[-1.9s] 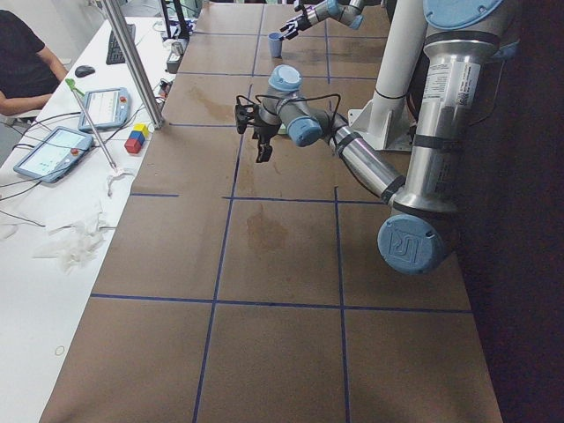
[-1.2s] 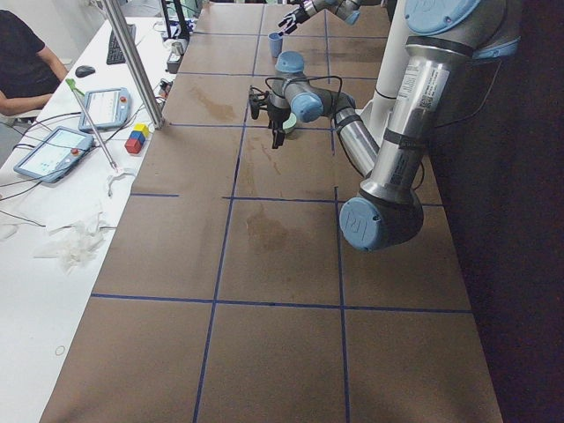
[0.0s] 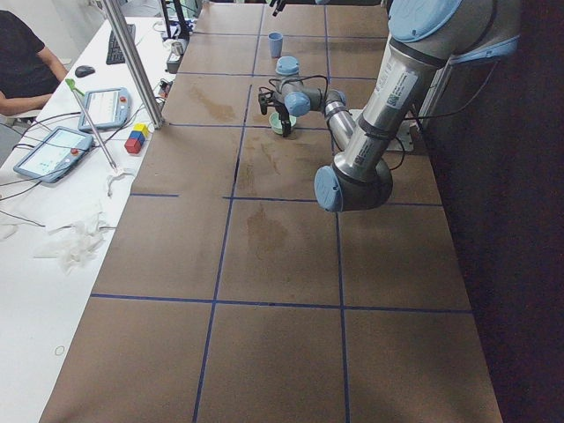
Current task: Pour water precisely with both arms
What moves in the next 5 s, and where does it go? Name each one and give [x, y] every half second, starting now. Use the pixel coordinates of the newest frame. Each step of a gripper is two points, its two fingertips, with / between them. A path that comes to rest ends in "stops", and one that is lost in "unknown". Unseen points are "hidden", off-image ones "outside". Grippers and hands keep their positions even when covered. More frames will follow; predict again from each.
light green bowl: [282, 123] [282, 123] [282, 123] [281, 123] [278, 127] [274, 133] hidden hidden hidden hidden hidden
robot's left gripper: [285, 136]/[282, 120] [287, 139]/[283, 124] [286, 137]/[283, 124] [287, 133]/[286, 131] [283, 133]/[283, 133] [277, 143]/[277, 142] [269, 166]/[269, 165] [265, 196]/[265, 195] [263, 224]/[264, 223] [267, 244]/[267, 243] [273, 252]/[273, 251]
robot's right gripper: [275, 16]/[272, 8] [281, 9]/[277, 1] [286, 6]/outside stops

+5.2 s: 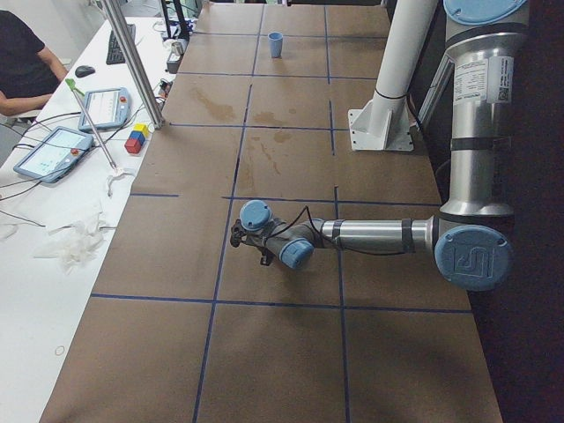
robot's left gripper: [274, 254]/[274, 253] [271, 262]/[273, 253] [246, 270]/[252, 244] [233, 290]/[242, 261] [240, 314]/[251, 282] [253, 314]/[262, 281] [264, 312]/[272, 279] [258, 302]/[267, 271] stops

